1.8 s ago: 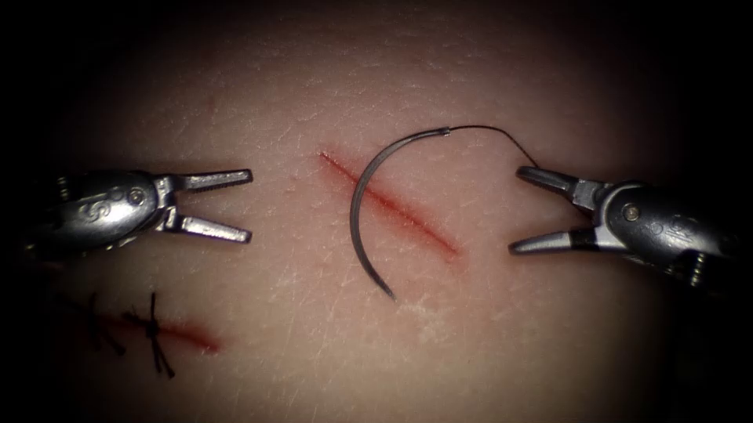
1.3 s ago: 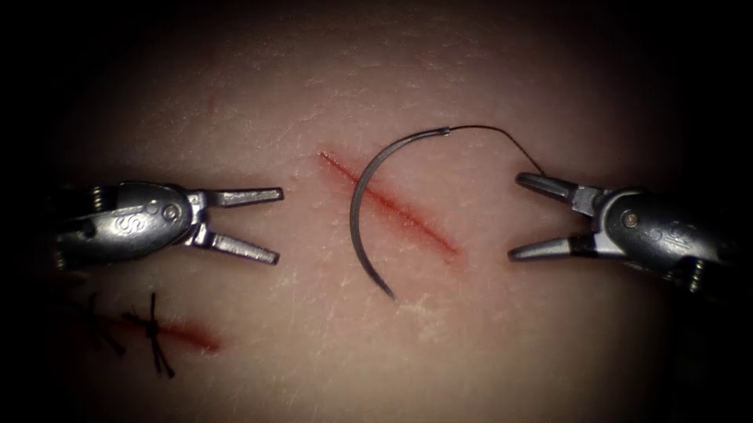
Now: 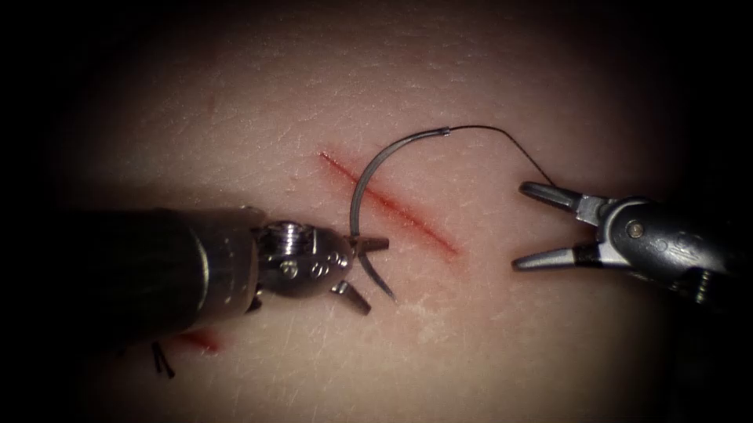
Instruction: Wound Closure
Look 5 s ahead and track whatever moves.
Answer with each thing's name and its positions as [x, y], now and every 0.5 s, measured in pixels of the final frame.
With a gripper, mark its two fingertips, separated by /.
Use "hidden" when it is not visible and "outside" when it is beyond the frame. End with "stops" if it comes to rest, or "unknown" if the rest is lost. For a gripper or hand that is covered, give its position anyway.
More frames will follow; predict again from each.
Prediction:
curved suture needle: [368, 190] [355, 185] [342, 181] [329, 160] [335, 141] [345, 158] [349, 171] [348, 173] [347, 173] [347, 174] [378, 185]
left gripper: [388, 243]/[368, 311] [391, 240]/[376, 288] [393, 236]/[383, 264] [383, 224]/[376, 245] [373, 215]/[366, 239] [374, 242]/[367, 268] [375, 260]/[368, 286] [375, 265]/[369, 291] [374, 267]/[368, 293] [371, 268]/[365, 294] [362, 208]/[325, 344]
right gripper: [520, 187]/[512, 266] [515, 187]/[506, 266] [510, 187]/[501, 267] [511, 159]/[499, 231] [470, 132]/[466, 191] [413, 119]/[412, 168] [375, 105]/[371, 150] [356, 98]/[349, 136] [338, 105]/[332, 132] [319, 118]/[315, 133] [355, 120]/[352, 132]

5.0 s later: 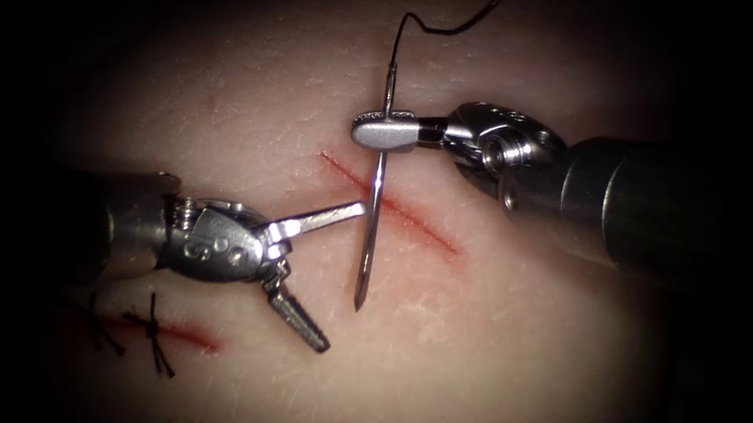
curved suture needle: [378, 186] [385, 179] [392, 170] [390, 139] [388, 109] [385, 85] [372, 102] [358, 119] [357, 128] [373, 126] [383, 119]
left gripper: [365, 208]/[326, 348] [329, 214]/[311, 287] [300, 219]/[300, 233] [310, 213]/[311, 225] [321, 206]/[321, 218] [329, 201]/[330, 212] [325, 205]/[327, 215] [322, 208]/[323, 217] [321, 209]/[322, 219] [327, 212]/[328, 222] [326, 214]/[326, 225]
right gripper: [354, 121]/[351, 133] [371, 105]/[366, 121] [384, 87]/[378, 108] [379, 63]/[372, 85] [373, 39]/[365, 61] [366, 21]/[358, 43] [351, 45]/[344, 67] [336, 70]/[330, 90] [335, 79]/[328, 100] [355, 72]/[347, 93] [372, 56]/[363, 78]

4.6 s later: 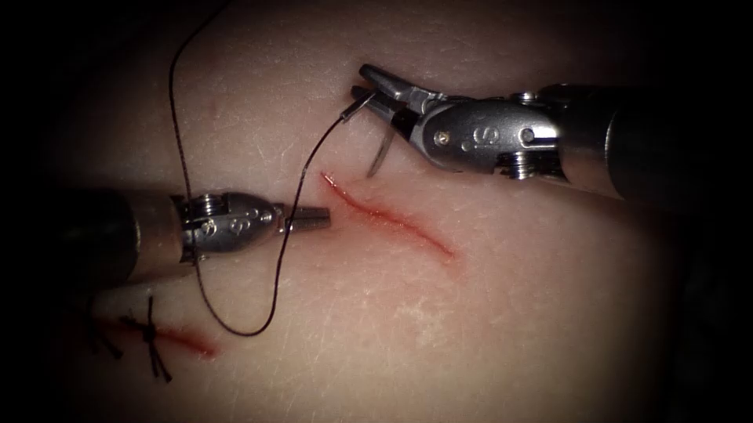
curved suture needle: [378, 125] [385, 118] [381, 126] [373, 135] [367, 142] [364, 147] [364, 148] [371, 136] [374, 130] [361, 150] [347, 171]
left gripper: [329, 213]/[331, 223] [325, 215]/[325, 226] [316, 218]/[316, 228] [312, 220]/[312, 230] [314, 222]/[314, 232] [314, 223]/[314, 233] [314, 224]/[314, 235] [311, 227]/[311, 239] [308, 231]/[309, 243] stops
right gripper: [361, 69]/[353, 90] [376, 52]/[367, 73] [378, 55]/[368, 73] [370, 61]/[359, 78] [359, 67]/[349, 85] [357, 71]/[346, 89] [358, 73]/[347, 92] [358, 66]/[349, 86] [356, 64]/[346, 86] [340, 85]/[329, 106] [324, 106]/[313, 126]

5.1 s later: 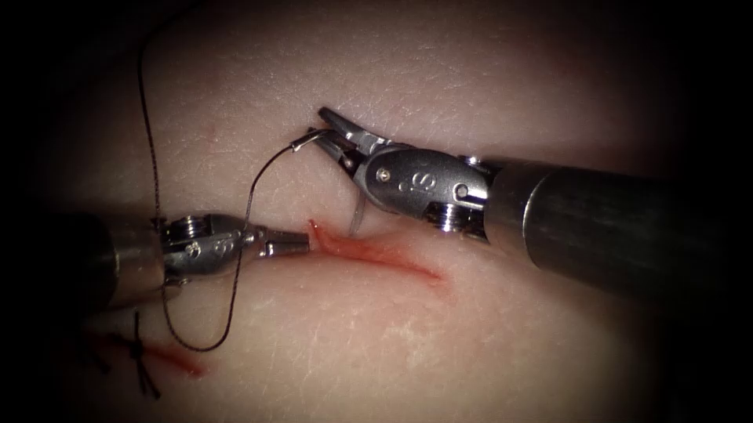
curved suture needle: [345, 175] [349, 183] [354, 191] [358, 186] [362, 173] [363, 166] [360, 165] [352, 168] [340, 177] [329, 185] [315, 196]
left gripper: [308, 237]/[309, 249] [310, 237]/[311, 249] [311, 236]/[312, 248] [311, 237]/[312, 248] [310, 238]/[310, 249] [307, 240]/[307, 250] [303, 242]/[303, 253] [298, 246]/[298, 256] [291, 250]/[291, 261] [284, 255]/[284, 266] [277, 261]/[277, 272]
right gripper: [321, 110]/[309, 130] [328, 121]/[315, 143] [334, 131]/[322, 156] [344, 121]/[331, 145] [355, 102]/[343, 123] [364, 90]/[354, 108] [357, 98]/[348, 112] [346, 108]/[339, 119] [332, 119]/[325, 129] [318, 131]/[312, 139] [302, 140]/[297, 149]

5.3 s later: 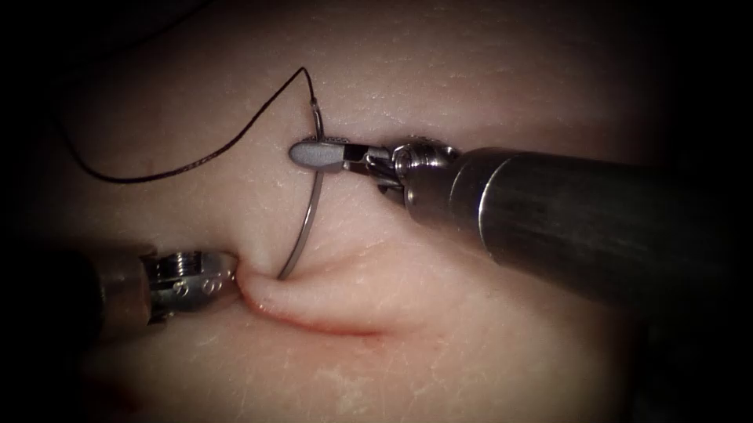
curved suture needle: [308, 202] [260, 280] [273, 266] [292, 242] [296, 236] [299, 232] [302, 223] [307, 217] [297, 239] [262, 294] [253, 296]
left gripper: [273, 264]/[273, 275] [275, 262]/[275, 273] [273, 262]/[273, 273] [270, 252]/[270, 267] [275, 248]/[271, 275] [285, 269]/[275, 315] [297, 268]/[292, 313] [302, 258]/[300, 291] [288, 270]/[286, 296] [256, 316]/[247, 343] [237, 339]/[227, 368]
right gripper: [294, 145]/[289, 154] [241, 235]/[238, 244] [271, 200]/[270, 213] [350, 122]/[353, 143] [400, 90]/[402, 110] [399, 106]/[399, 121] [390, 119]/[388, 133] [389, 125]/[387, 135] [378, 151]/[376, 161] [362, 206]/[362, 223] [348, 234]/[351, 276]

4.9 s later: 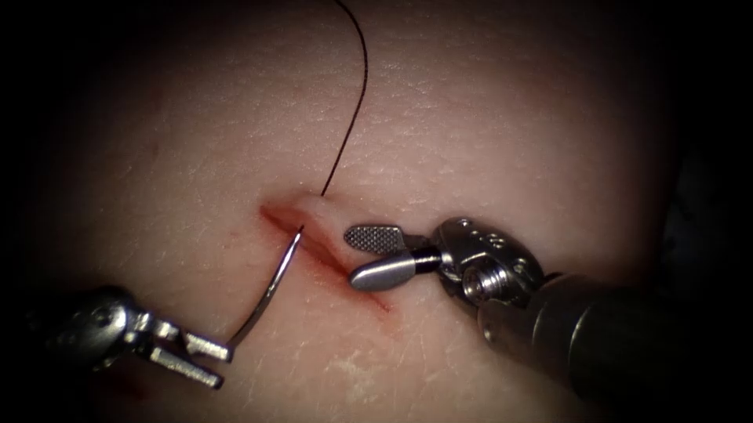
curved suture needle: [247, 316] [276, 218] [299, 166] [315, 183] [331, 200] [340, 209] [340, 204] [345, 209] [344, 211] [343, 214] [349, 210]
left gripper: [231, 355]/[220, 383] [261, 278]/[257, 308] [288, 238]/[289, 269] [312, 255]/[313, 285] [336, 272]/[337, 300] [352, 280]/[353, 307] [355, 276]/[356, 302] [356, 282]/[358, 309] [355, 283]/[357, 309] [335, 282]/[335, 308] [255, 271]/[250, 304]
right gripper: [346, 236]/[349, 280] [357, 224]/[358, 260] [359, 210]/[358, 240] [349, 194]/[344, 221] [339, 178]/[331, 201] [332, 168]/[321, 190] [329, 169]/[318, 192] [325, 168]/[314, 188] [321, 176]/[312, 194] [316, 175]/[310, 184] [331, 153]/[325, 165]

